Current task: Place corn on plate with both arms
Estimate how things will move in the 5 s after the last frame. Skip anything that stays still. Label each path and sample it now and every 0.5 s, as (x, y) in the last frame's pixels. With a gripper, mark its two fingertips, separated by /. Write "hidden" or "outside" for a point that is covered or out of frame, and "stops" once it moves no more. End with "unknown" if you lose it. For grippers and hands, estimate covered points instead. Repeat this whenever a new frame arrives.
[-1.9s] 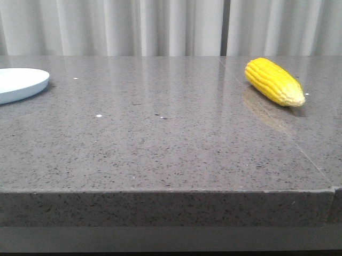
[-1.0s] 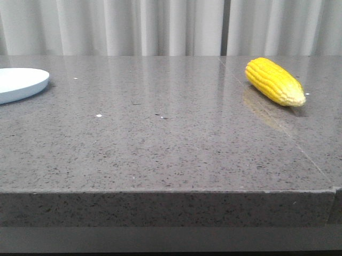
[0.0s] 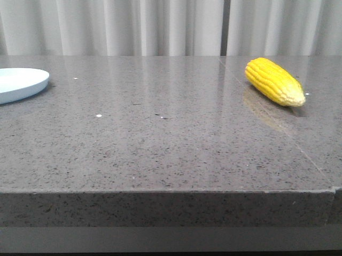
light blue plate: (0, 86) (0, 86) (0, 86) (0, 86) (0, 86) (0, 86) (0, 86) (0, 86) (3, 82) (32, 62) (99, 74)
robot's left gripper: outside outside outside outside outside outside outside outside outside outside (73, 23)/(74, 23)

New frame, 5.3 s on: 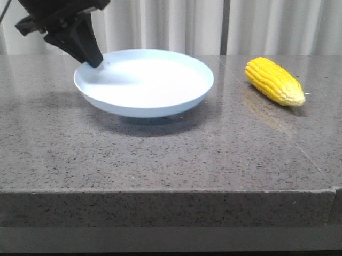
light blue plate: (144, 83) (145, 96) (146, 103) stops
robot's left gripper: (97, 42)/(97, 42) (102, 67)/(103, 67) (83, 57)/(102, 55) outside outside outside outside stops
robot's right gripper: outside outside outside outside outside outside outside outside outside (277, 34)/(316, 40) (265, 74)/(301, 75)

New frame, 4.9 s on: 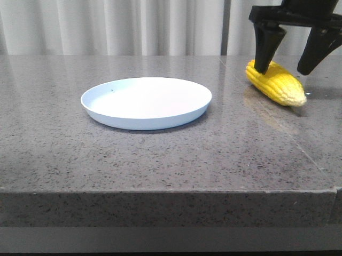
yellow corn cob: (275, 83) (276, 83) (282, 77) (252, 12) (200, 35) (145, 78) (145, 86) stops
robot's right gripper: (267, 70)/(303, 72) (262, 82)/(291, 84) (267, 78)/(290, 79) (229, 2)/(253, 5) (142, 14)/(169, 18) (130, 81)/(154, 80) (124, 67)/(160, 67) outside outside outside outside

